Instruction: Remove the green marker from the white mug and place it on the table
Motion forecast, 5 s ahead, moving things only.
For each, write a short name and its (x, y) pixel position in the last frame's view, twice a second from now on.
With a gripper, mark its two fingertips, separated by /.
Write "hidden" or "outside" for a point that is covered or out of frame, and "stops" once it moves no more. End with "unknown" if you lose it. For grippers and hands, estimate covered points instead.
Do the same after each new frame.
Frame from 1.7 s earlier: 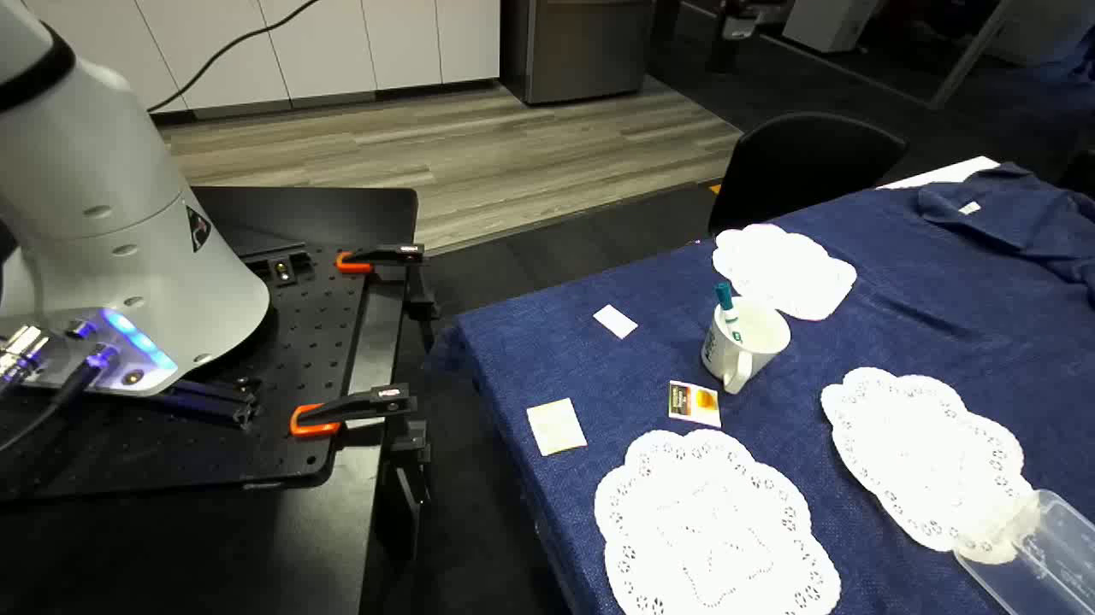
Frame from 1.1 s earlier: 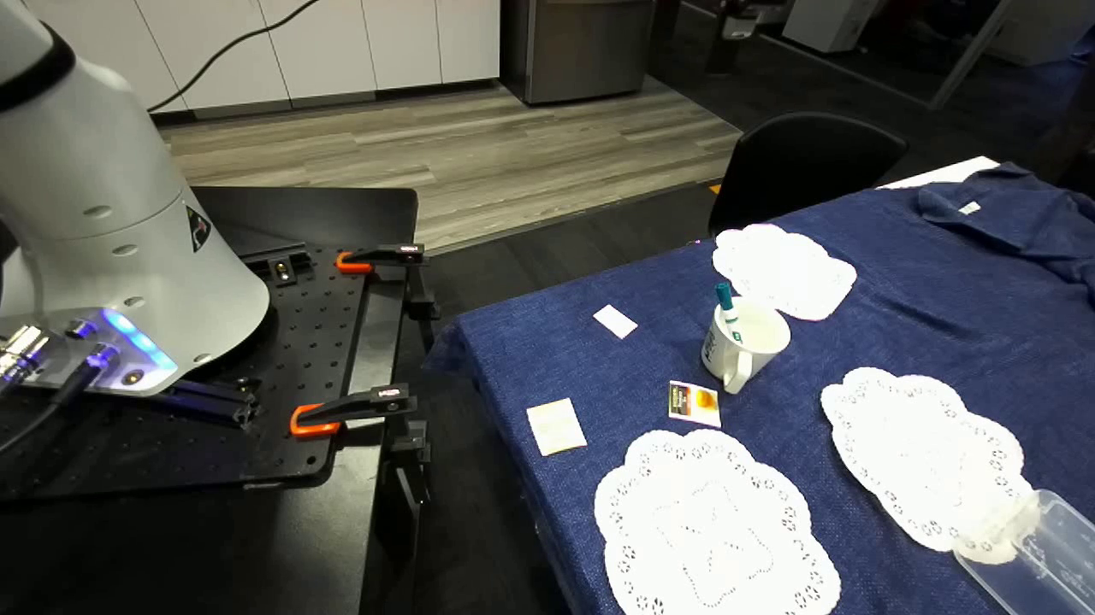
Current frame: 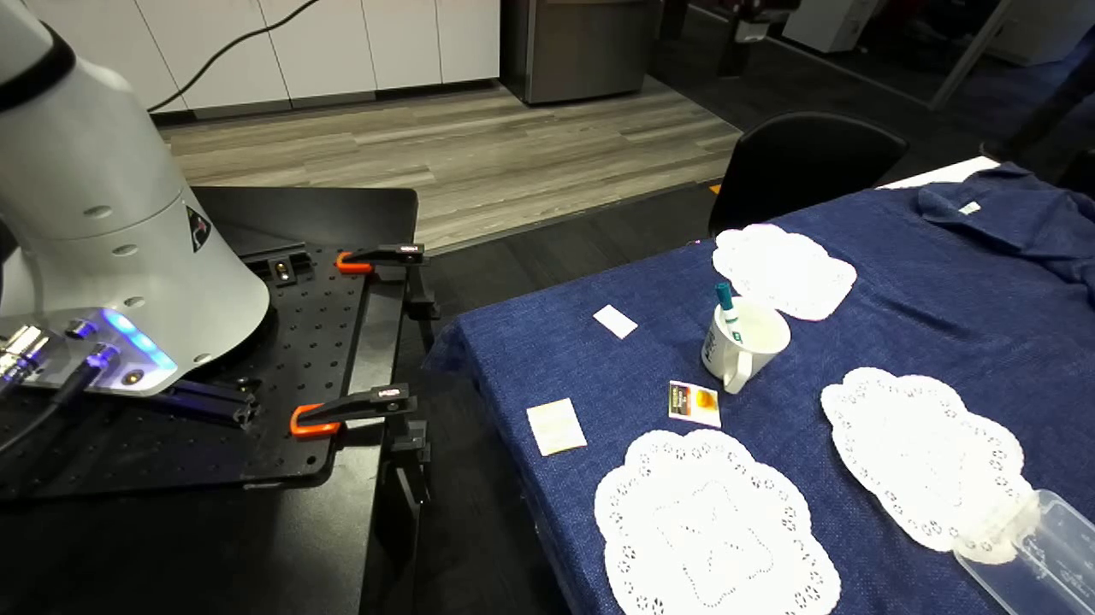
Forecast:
gripper: (732, 74)/(673, 40) (766, 98)/(697, 54) (795, 108)/(718, 62) (787, 133)/(712, 87) (784, 120)/(709, 77) (789, 122)/(712, 85) (795, 170)/(720, 141) (793, 180)/(720, 151) (787, 173)/(714, 161) (766, 216)/(700, 208) (768, 261)/(704, 251)

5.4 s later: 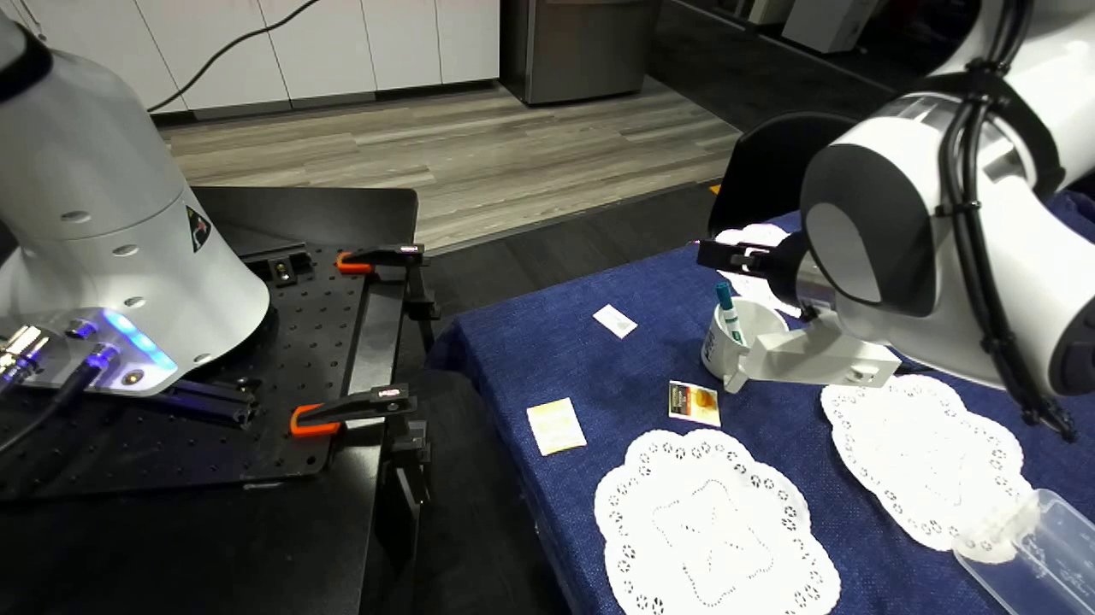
green marker: (732, 325) (732, 325) (732, 325) (732, 324) (732, 323) (754, 298) (783, 264) (803, 238) (851, 243) (867, 253) (905, 281)
gripper: (769, 261)/(705, 255) (769, 271)/(705, 273) (764, 285)/(703, 288) (740, 293)/(699, 295) (731, 292)/(719, 293) (743, 287)/(731, 288) (786, 228)/(771, 231) (805, 200)/(789, 201) (861, 205)/(844, 204) (882, 218)/(863, 216) (924, 247)/(904, 245)

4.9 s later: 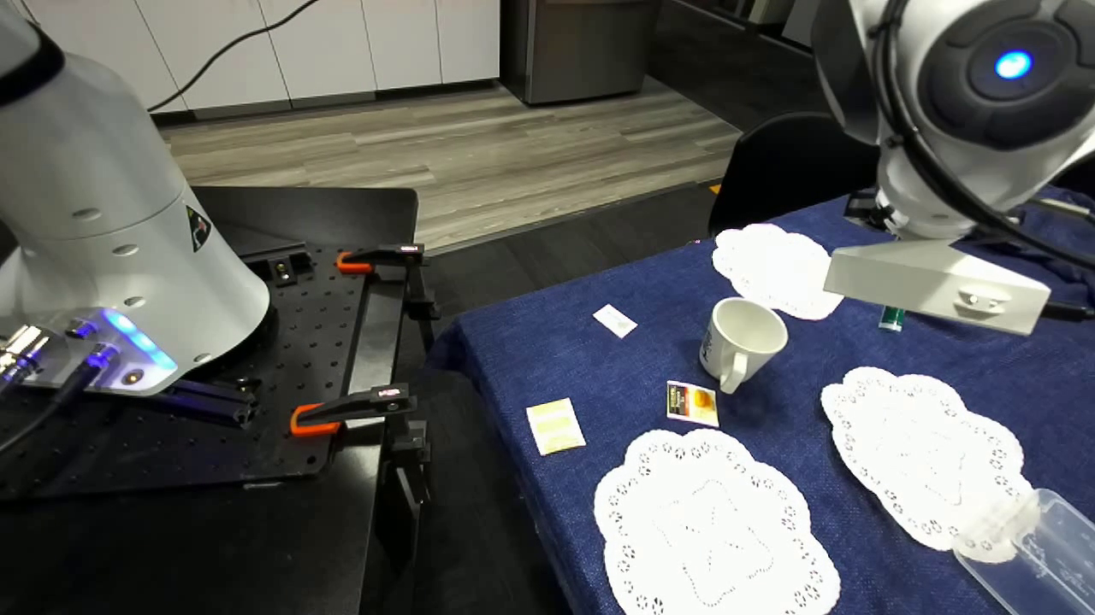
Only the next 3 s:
green marker: (902, 277) (909, 294) (871, 330) (842, 378) (821, 407) stops
gripper: (920, 241)/(900, 238) (928, 259)/(907, 257) (891, 296)/(872, 293) (902, 327)/(848, 315) (953, 305)/(861, 289) (1050, 230)/(929, 227) outside/(988, 162)

